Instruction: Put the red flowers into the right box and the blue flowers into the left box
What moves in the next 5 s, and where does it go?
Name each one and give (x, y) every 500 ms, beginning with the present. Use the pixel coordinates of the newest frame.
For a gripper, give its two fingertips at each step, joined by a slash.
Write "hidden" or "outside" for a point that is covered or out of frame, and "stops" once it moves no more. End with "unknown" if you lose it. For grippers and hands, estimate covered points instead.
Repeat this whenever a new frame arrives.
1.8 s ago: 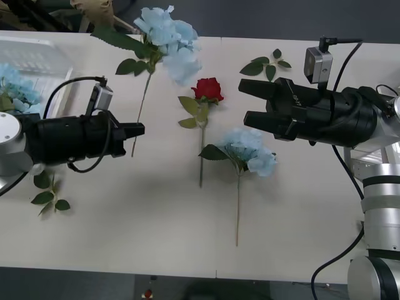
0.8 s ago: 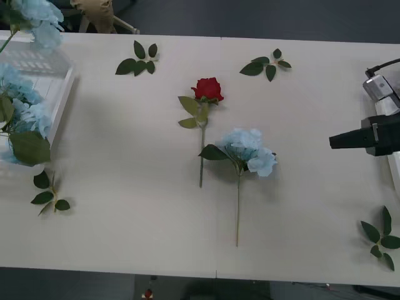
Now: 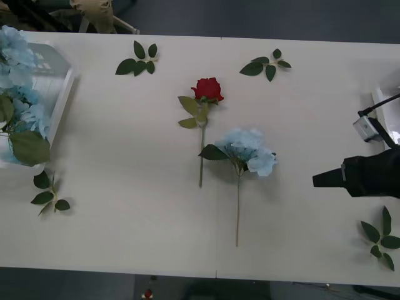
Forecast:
blue hydrangea flower: (7, 70) (12, 75) (27, 87) stops
blue hydrangea flower: (240, 170) (240, 170) (240, 170) (240, 170) (240, 170) (237, 168) (231, 167) (256, 143) (288, 113) (314, 85) (311, 58)
left gripper: outside outside outside outside (67, 87)/(68, 115) (127, 110)/(137, 140) (159, 121)/(175, 148) (164, 119)/(179, 145) (163, 114)/(175, 139) (165, 110)/(175, 134) (182, 109)/(193, 131)
right gripper: (313, 179)/(314, 183) (277, 204)/(274, 209) (252, 197)/(241, 202) (236, 190)/(220, 195) (231, 185)/(212, 190) (229, 182)/(212, 184) (228, 182)/(222, 184) (248, 162)/(245, 164) (274, 135)/(271, 139) (294, 110)/(292, 114) (291, 86)/(288, 91)

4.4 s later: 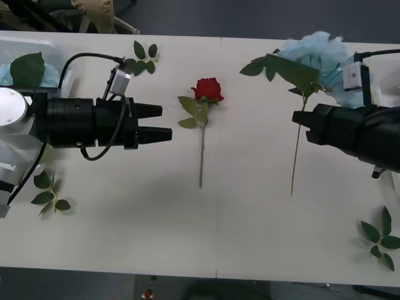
blue hydrangea flower: (314, 90) (311, 64) (277, 44) (234, 49) (219, 49) (207, 46) (167, 52) (51, 67) (8, 87) (3, 97) (2, 105)
left gripper: (162, 111)/(172, 134) (178, 109)/(190, 131) (218, 108)/(235, 124) (237, 103)/(255, 119) (244, 111)/(248, 115) (239, 110)/(243, 114) (195, 111)/(198, 114) (77, 117)/(80, 121) outside outside outside
right gripper: (294, 114)/(292, 119) (292, 91)/(289, 96) (260, 77)/(257, 83) (227, 79)/(224, 85) (213, 79)/(210, 84) (223, 72)/(210, 88) (253, 64)/(227, 96) (300, 78)/(279, 112) (345, 110)/(329, 133) (352, 117)/(336, 135) (350, 116)/(333, 132)

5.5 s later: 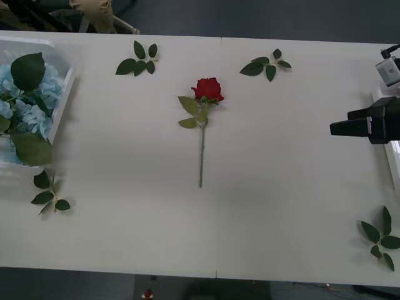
left gripper: outside outside (29, 63)/(41, 86) (72, 75)/(84, 94) (144, 95)/(155, 109) (188, 107)/(199, 118) (204, 123)/(218, 133) (201, 143)/(218, 151) (197, 147)/(212, 156) (193, 151)/(208, 159) (194, 152)/(209, 159)
right gripper: (348, 116)/(330, 129) (336, 115)/(321, 135) (332, 118)/(318, 144) (333, 120)/(319, 148) (333, 119)/(319, 148) (334, 116)/(319, 144) stops

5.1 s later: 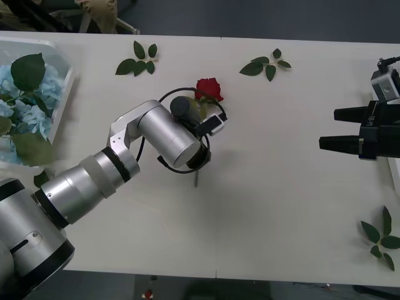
red rose: (201, 121) (204, 121) (216, 124) (231, 117) (248, 90) (265, 63) (291, 49) (333, 51) (341, 51) (338, 48) (335, 48)
left gripper: (194, 152)/(209, 159) (194, 152)/(203, 157) (194, 152)/(198, 155) (200, 145)/(203, 148) (216, 129)/(219, 133) (232, 113)/(235, 118) (256, 104)/(259, 109) (292, 103)/(294, 108) (302, 104)/(304, 109) (300, 102)/(303, 107) (299, 100)/(302, 105)
right gripper: (334, 114)/(319, 142) (334, 114)/(319, 142) (334, 112)/(319, 141) (336, 110)/(321, 138) (338, 105)/(324, 132) (341, 99)/(327, 125) (344, 89)/(331, 115) (347, 74)/(337, 101) (339, 52)/(323, 79) (333, 43)/(317, 64) (326, 47)/(320, 55)

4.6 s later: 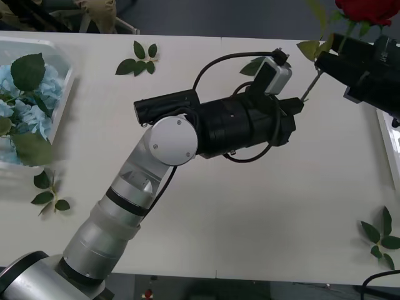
red rose: (338, 47) (334, 49) (334, 49) (335, 49) (355, 74) (394, 101) hidden hidden hidden (394, 115) (394, 115)
left gripper: (300, 101)/(303, 106) (299, 99)/(302, 104) (293, 95)/(310, 110) (288, 91)/(317, 116) (222, 95)/(249, 123) (185, 115)/(202, 149) (164, 129)/(167, 167) (164, 123)/(169, 158) (166, 120)/(172, 154) (164, 116)/(172, 148) (164, 116)/(172, 148)
right gripper: (332, 41)/(316, 61) (325, 48)/(321, 53) (326, 49)/(322, 54) (327, 49)/(323, 54) (339, 61)/(336, 66) outside outside outside outside outside outside

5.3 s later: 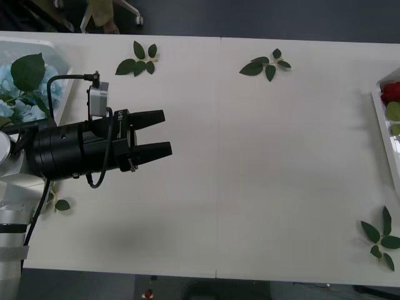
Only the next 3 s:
right gripper: outside (371, 99)/(362, 134) (333, 113)/(328, 151) (295, 127)/(294, 168) (266, 139)/(268, 182) (269, 141)/(275, 185) (271, 143)/(279, 187)

